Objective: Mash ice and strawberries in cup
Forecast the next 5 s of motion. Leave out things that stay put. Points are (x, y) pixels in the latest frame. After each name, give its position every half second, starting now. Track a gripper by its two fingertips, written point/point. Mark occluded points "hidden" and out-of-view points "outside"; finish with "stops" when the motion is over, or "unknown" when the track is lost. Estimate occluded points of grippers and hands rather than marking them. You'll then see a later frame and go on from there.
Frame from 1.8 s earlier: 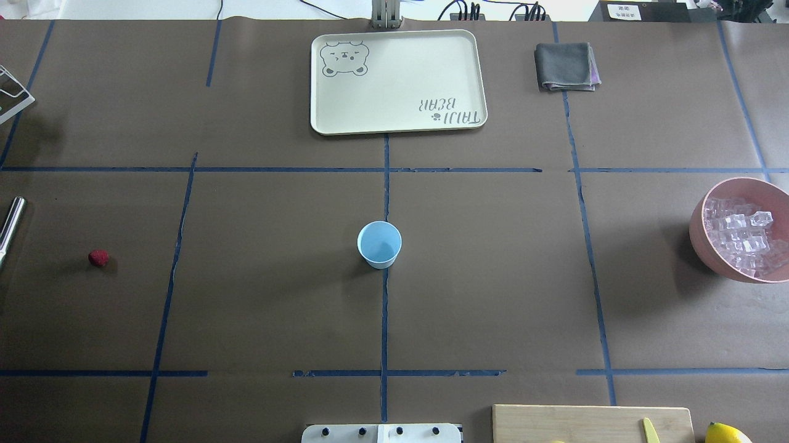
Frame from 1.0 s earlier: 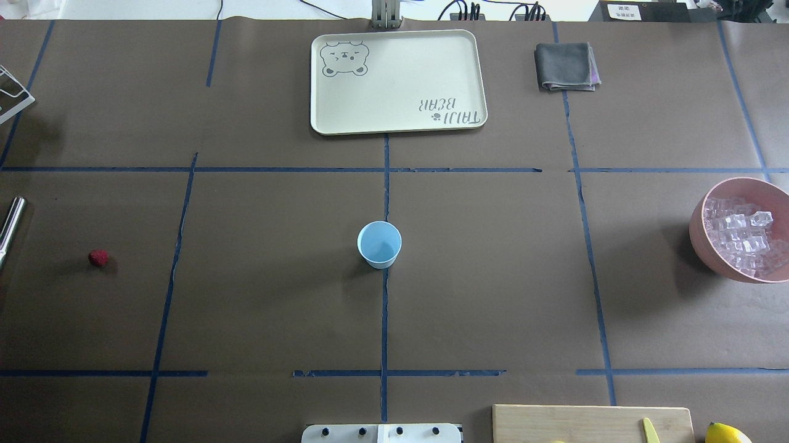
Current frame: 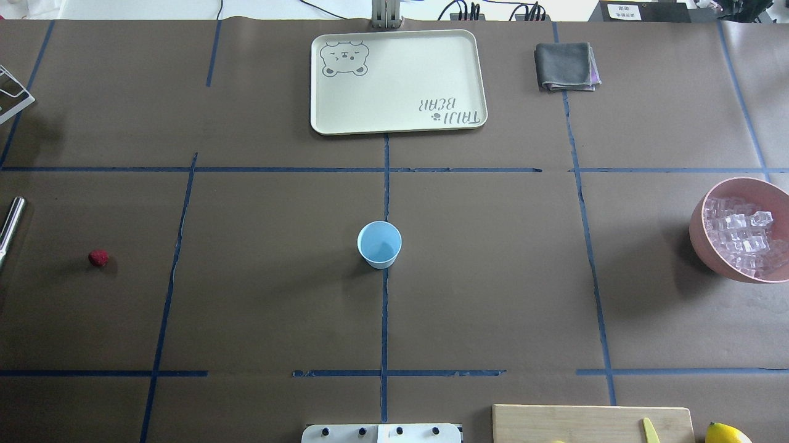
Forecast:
clear ice cube: (756, 244) (756, 244) (756, 244) (756, 244) (756, 244) (756, 244) (756, 244) (754, 245) (754, 244) (755, 234) (654, 232)
robot's right gripper: outside outside outside (754, 230)/outside (738, 243)/(781, 242) (737, 247)/(776, 242) (735, 245)/(772, 240) (736, 247)/(768, 244) (743, 247)/(755, 246) (756, 234)/(767, 234) (738, 211)/(750, 211)

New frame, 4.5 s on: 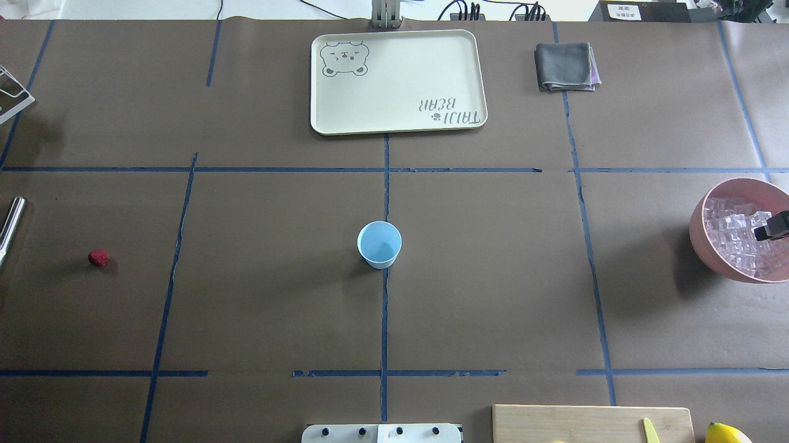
clear ice cube: (762, 234) (661, 232) (560, 230) (459, 228) (421, 232) (387, 236) (379, 242) (382, 248) stops
robot's right gripper: (755, 235)/(766, 235) (743, 215)/(755, 214) (619, 182)/(632, 182) (450, 224)/(463, 225) (381, 230)/(394, 232) (374, 235)/(387, 237) (371, 235)/(385, 237) (356, 231)/(396, 237) (350, 226)/(402, 233) (426, 197)/(480, 203) (599, 163)/(655, 165)

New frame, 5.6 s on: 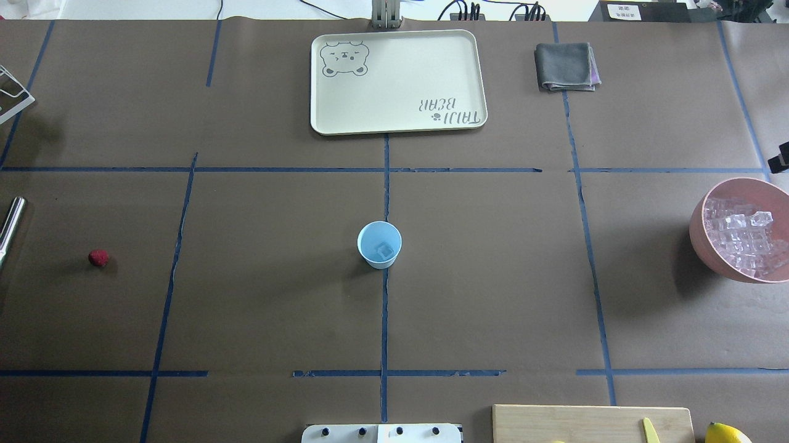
robot's right gripper: (771, 167)/outside outside (763, 186)/outside (759, 208)/outside (748, 217)/(787, 216) (750, 220)/(782, 218) (747, 218)/(779, 216) (743, 213)/(775, 211) (748, 217)/(781, 215) stops

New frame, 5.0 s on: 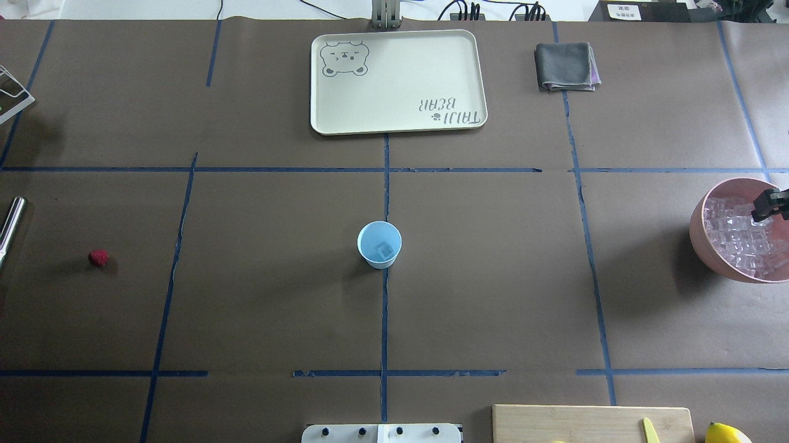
clear ice cube: (759, 219) (759, 219) (759, 219) (759, 219) (759, 220) (786, 221) (685, 183) (518, 191) (392, 215) (371, 227) (370, 236)
robot's right gripper: (754, 217)/(780, 215) (753, 217)/(780, 215) (752, 220)/(778, 218) (748, 221)/(774, 218) (755, 220)/(768, 219) (783, 221)/outside (698, 181)/(712, 180) (505, 186)/(520, 187) (384, 217)/(398, 219) (362, 227)/(376, 229) (365, 230)/(379, 232)

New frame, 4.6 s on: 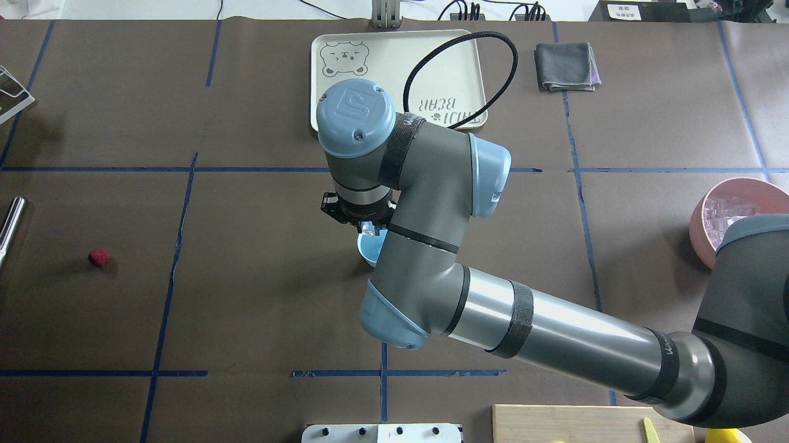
clear ice cube: (369, 229) (371, 238) (373, 247) (375, 255) stops
robot's right gripper: (363, 228)/(376, 230) (366, 231)/(380, 233) (367, 232)/(385, 234) (353, 228)/(398, 234) (377, 211)/(431, 219) (519, 182)/(577, 187) (679, 186)/(731, 187) (754, 201)/outside (723, 208)/(769, 212) (712, 215)/(757, 219) (716, 219)/(756, 222)

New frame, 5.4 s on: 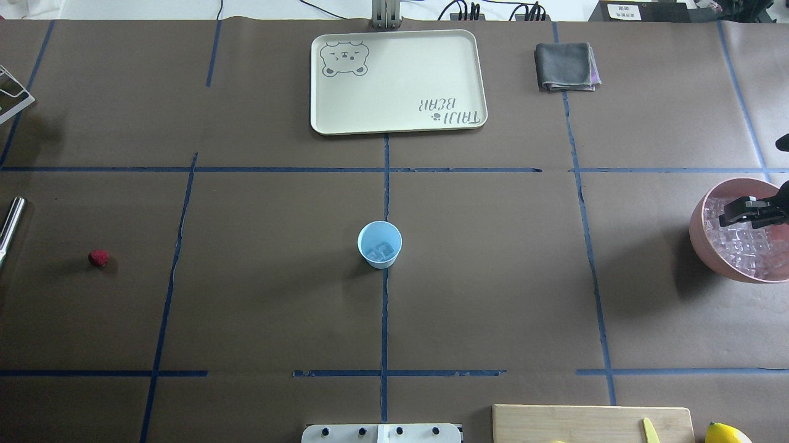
clear ice cube: (735, 223) (731, 223) (739, 217) (723, 196) (636, 165) (484, 205) (396, 230) (385, 237) (386, 241) stops
robot's right gripper: (720, 221)/(750, 223) (719, 221)/(747, 222) (729, 219)/(741, 220) (742, 203)/(754, 205) (627, 159)/(641, 160) (471, 205)/(486, 207) (384, 229)/(398, 231) (374, 234)/(387, 235) (367, 233)/(393, 236) (353, 229)/(404, 234) (374, 199)/(427, 204)

